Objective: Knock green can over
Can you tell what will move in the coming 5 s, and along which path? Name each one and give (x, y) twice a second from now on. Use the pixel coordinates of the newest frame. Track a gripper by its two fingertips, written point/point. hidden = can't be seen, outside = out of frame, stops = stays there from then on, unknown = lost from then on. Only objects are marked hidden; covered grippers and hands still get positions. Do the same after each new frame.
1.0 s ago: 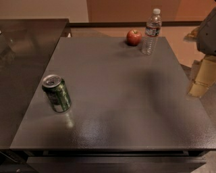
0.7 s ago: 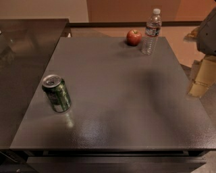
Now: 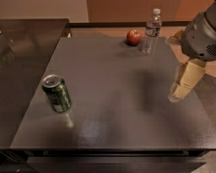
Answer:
green soda can: (57, 94) (57, 94) (57, 94) (57, 94) (57, 94) (57, 94) (57, 94) (57, 94) (61, 90) (76, 81) (94, 75)
robot gripper: (173, 100)/(166, 41) (151, 102)/(144, 44) (130, 104)/(122, 47) (108, 107)/(105, 52) (87, 111)/(87, 56) (69, 114)/(72, 60) (59, 118)/(60, 65) (53, 109)/(55, 75) (53, 101)/(56, 75) (68, 90)/(71, 65) (86, 84)/(89, 60)

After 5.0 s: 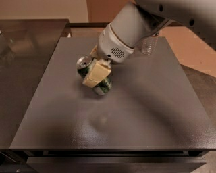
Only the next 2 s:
green soda can: (94, 75) (107, 80) (116, 85) (121, 86) (123, 88)
robot gripper: (86, 84)/(89, 60) (100, 91)/(101, 66) (111, 96)/(111, 72) (116, 98)/(116, 75) (119, 100)/(119, 78)

